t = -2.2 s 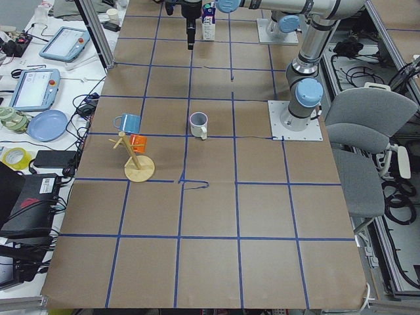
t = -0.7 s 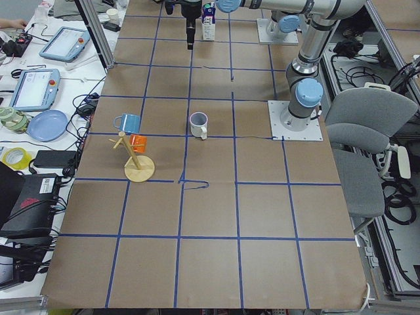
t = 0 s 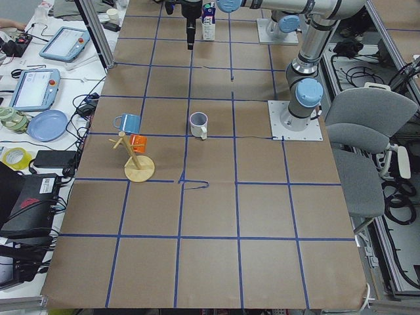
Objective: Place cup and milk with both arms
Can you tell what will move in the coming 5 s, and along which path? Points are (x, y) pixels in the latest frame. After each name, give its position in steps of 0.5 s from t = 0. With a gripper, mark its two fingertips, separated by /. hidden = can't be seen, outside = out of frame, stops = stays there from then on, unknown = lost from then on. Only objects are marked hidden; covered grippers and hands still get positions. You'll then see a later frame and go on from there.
white mug: (199, 125) (199, 125) (199, 125) (199, 125) (199, 125) (199, 125) (195, 115) (185, 91) (191, 76) (201, 65) (207, 60)
left gripper: (190, 50)/(190, 47) (190, 75)/(190, 71) (190, 100)/(190, 96) (190, 125)/(190, 120) (193, 127)/(193, 123) (196, 128)/(196, 124) (194, 117)/(194, 113) (185, 92)/(185, 88) (191, 77)/(191, 74) (202, 66)/(202, 63) (208, 61)/(208, 58)

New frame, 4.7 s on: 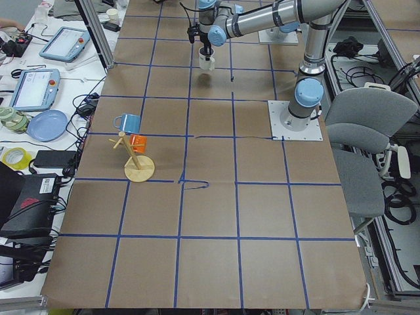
blue and white milk carton: hidden hidden hidden hidden (209, 22) (208, 25) (207, 28) (207, 32) (207, 36) (207, 39) (207, 42)
left gripper: (207, 60)/(207, 57) (209, 61)/(209, 58) (208, 59)/(208, 56) (201, 53)/(201, 50) (190, 46)/(190, 43) stops
right gripper: outside outside outside outside (209, 11)/(209, 7) (208, 14)/(208, 10) (208, 17)/(208, 13) (207, 20)/(207, 16) (206, 22)/(206, 18) (204, 24)/(204, 20) (203, 26)/(203, 22)

